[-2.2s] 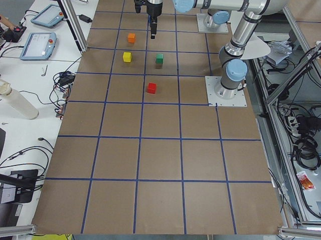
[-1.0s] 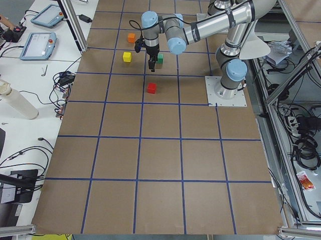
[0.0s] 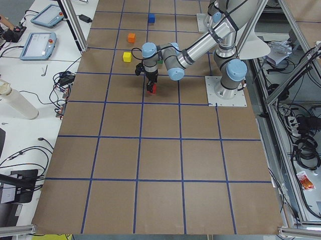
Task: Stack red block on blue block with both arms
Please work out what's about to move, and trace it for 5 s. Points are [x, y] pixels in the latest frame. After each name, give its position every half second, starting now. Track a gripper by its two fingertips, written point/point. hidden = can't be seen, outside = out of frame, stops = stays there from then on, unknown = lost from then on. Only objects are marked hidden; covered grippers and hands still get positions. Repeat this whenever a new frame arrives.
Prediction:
red block: [151, 88] [148, 78] [144, 68] [145, 46] [145, 46] [145, 47] [143, 49] stops
robot's left gripper: [151, 92]/[155, 83] [149, 91]/[152, 85] [144, 71]/[145, 65] [145, 49]/[146, 44] [148, 48]/[149, 43] [146, 50]/[147, 45] [142, 49]/[143, 41] [141, 48]/[142, 39] [147, 44]/[148, 34] [150, 37]/[150, 27] [150, 37]/[150, 27]
robot's right gripper: outside outside outside outside [158, 0]/outside [158, 1]/outside [157, 1]/outside [153, 2]/outside [147, 11]/[149, 6] [144, 23]/[145, 17] [143, 40]/[145, 34]

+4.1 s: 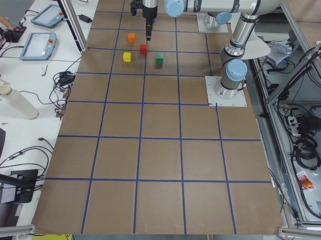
red block: [143, 49] [143, 49] [143, 49] [143, 49] [143, 49] [142, 39] [140, 27] [139, 19] hidden hidden hidden
robot's right gripper: [146, 14]/[148, 9] [143, 28]/[144, 22] [144, 43]/[145, 37] [145, 50]/[147, 43] [145, 54]/[147, 47] [145, 53]/[146, 49] [143, 38]/[144, 34] [143, 19]/[144, 15] [149, 13]/[149, 10] stops

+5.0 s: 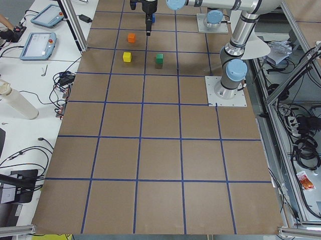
robot's right gripper: [151, 12]/[150, 8] [152, 14]/[151, 10] [153, 15]/[152, 12] [153, 16]/[153, 13] [153, 17]/[153, 13] [154, 17]/[153, 13] [154, 17]/[152, 11] [152, 11]/[151, 5] outside outside [154, 2]/outside

